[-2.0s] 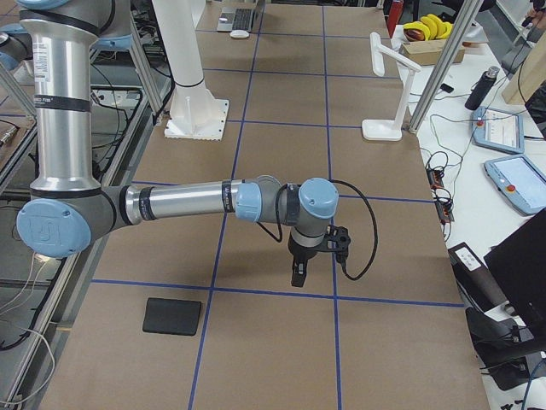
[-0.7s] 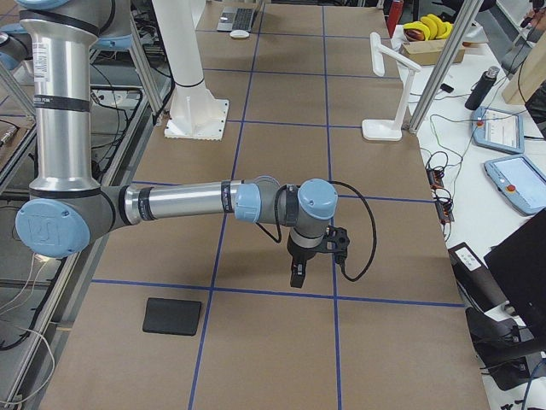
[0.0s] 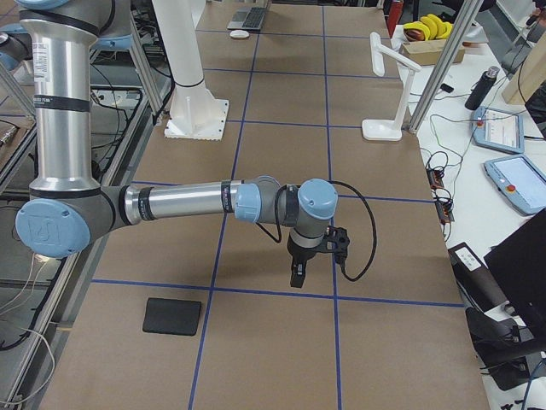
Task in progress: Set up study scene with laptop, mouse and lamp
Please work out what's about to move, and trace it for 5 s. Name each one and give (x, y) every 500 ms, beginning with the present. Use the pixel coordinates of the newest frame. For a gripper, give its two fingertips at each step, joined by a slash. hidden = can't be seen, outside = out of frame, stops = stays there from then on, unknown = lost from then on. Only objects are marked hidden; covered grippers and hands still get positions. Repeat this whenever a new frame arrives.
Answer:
grey laptop: (254, 15) (269, 16) (284, 19) (294, 33) (304, 47) (311, 60) (314, 75) (318, 92) (321, 105) (325, 110) (328, 113)
robot's left gripper: outside outside outside outside (324, 3)/(325, 3) (330, 22)/(331, 22) (331, 38)/(332, 38) (336, 61)/(337, 61) (346, 75)/(347, 75) (349, 80)/(350, 80) (348, 82)/(350, 82)

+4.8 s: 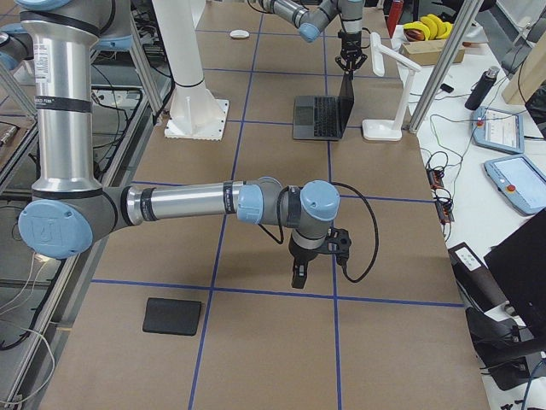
robot's left gripper: (349, 82)/(350, 82) (345, 82)/(352, 82) (338, 78)/(358, 76) (324, 66)/(344, 64) (309, 51)/(327, 50) (301, 37)/(315, 39) (305, 19)/(314, 24) (308, 3)/(311, 12) outside/(307, 5) stops
robot's right gripper: (298, 255)/(296, 284) (298, 255)/(296, 284) (298, 255)/(297, 283) (301, 252)/(300, 280) (304, 246)/(304, 274) (288, 250)/(286, 279) (281, 258)/(277, 287) (278, 271)/(272, 300) (267, 286)/(257, 316) (246, 301)/(230, 333) (235, 302)/(211, 329)

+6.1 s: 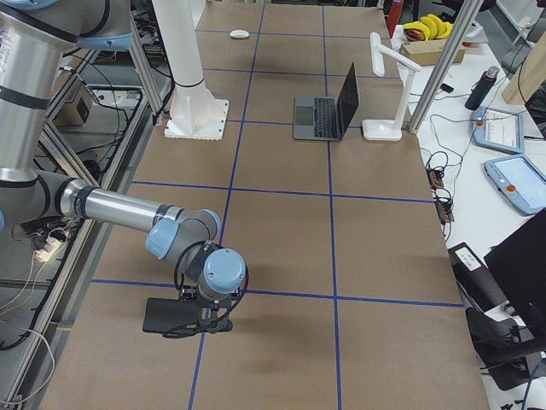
black mouse pad: (172, 316) (172, 316) (172, 316) (172, 316) (172, 316) (172, 316) (183, 307) (202, 290) (221, 273) (241, 244) (263, 204)
robot's right gripper: (221, 299)/(191, 299) (208, 297)/(181, 292) (202, 304)/(176, 299) (205, 308)/(180, 303) (200, 309)/(177, 305) (199, 307)/(179, 303) (193, 305)/(185, 303) (196, 293)/(196, 293) (213, 266)/(213, 266) (258, 230)/(258, 230) (286, 186)/(285, 186)

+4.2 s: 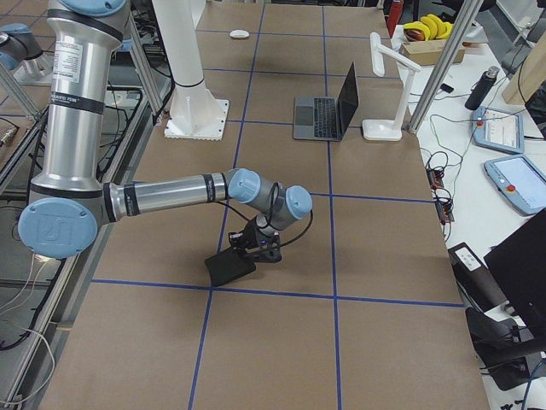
black mouse pad: (229, 266) (251, 226) (273, 186) (290, 159) (296, 164) (302, 169) (302, 164) (301, 160) (304, 164) (307, 167) (309, 168)
robot's right gripper: (232, 252)/(232, 252) (275, 211)/(275, 211) (287, 166)/(287, 166) (288, 149)/(288, 149) (300, 168)/(300, 168) (312, 164)/(312, 164) (313, 152)/(313, 152) (312, 147)/(312, 147) (319, 160)/(319, 160) (323, 167)/(323, 167) (325, 168)/(323, 168)

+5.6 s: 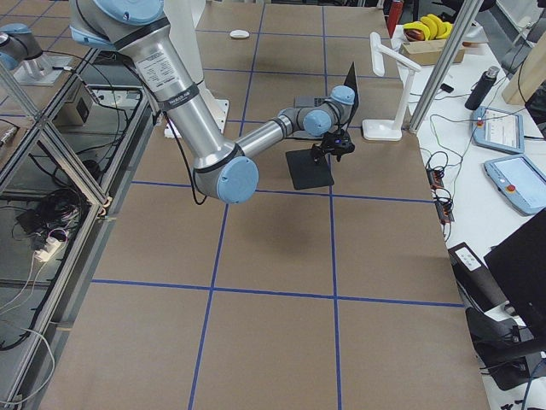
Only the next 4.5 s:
robot's left gripper: outside/(302, 5) outside/(303, 5) outside/(300, 3) outside outside outside/(261, 1) outside/(255, 2) (262, 5)/(262, 13) (256, 14)/(254, 21) (251, 16)/(249, 24)
robot's right gripper: (336, 162)/(317, 166) (333, 163)/(318, 174) (325, 176)/(319, 193) (318, 206)/(319, 228) (303, 231)/(306, 256) (301, 233)/(304, 258) stops

